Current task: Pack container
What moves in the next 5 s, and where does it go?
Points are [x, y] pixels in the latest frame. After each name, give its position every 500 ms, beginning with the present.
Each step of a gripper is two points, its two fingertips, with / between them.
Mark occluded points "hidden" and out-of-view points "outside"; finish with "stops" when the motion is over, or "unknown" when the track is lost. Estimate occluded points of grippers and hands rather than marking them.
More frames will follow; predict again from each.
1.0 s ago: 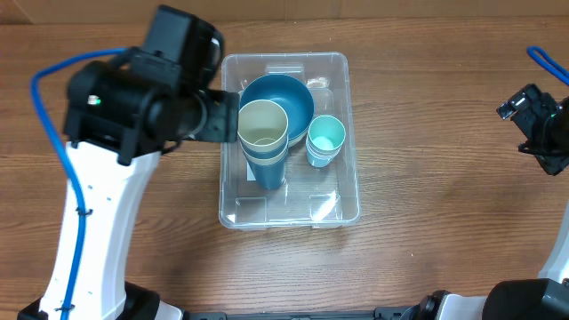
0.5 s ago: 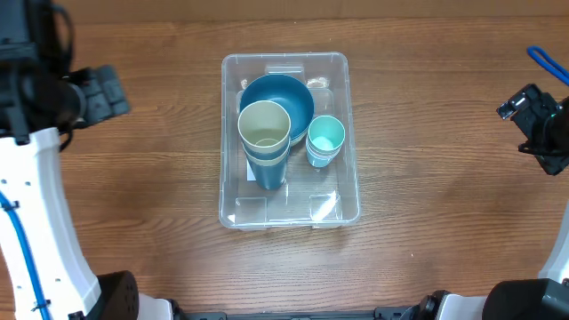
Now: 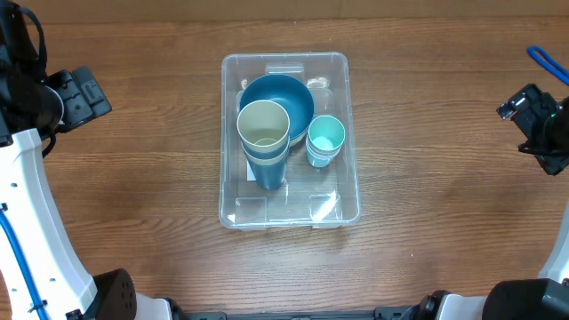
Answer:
robot's right gripper: [503, 112]/[535, 152] [503, 112]/[535, 152] [505, 113]/[539, 153] [504, 89]/[549, 124] [477, 121]/[545, 130] [456, 184]/[518, 192] [430, 188]/[483, 193] [415, 194]/[463, 196] [411, 199]/[458, 201] [404, 217]/[449, 220] [404, 219]/[449, 222]

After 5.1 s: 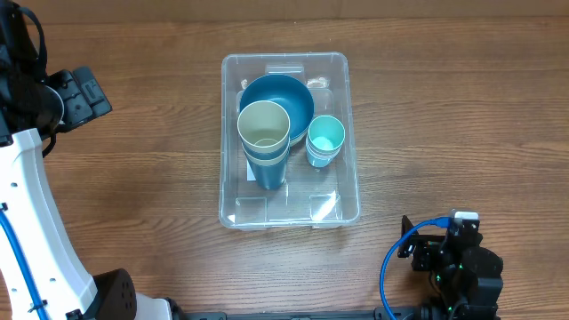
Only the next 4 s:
robot's left gripper: [36, 131]/[95, 102] [46, 77]/[103, 51] [79, 112]/[139, 100] [118, 188]/[169, 178] [132, 207]/[179, 198] stops

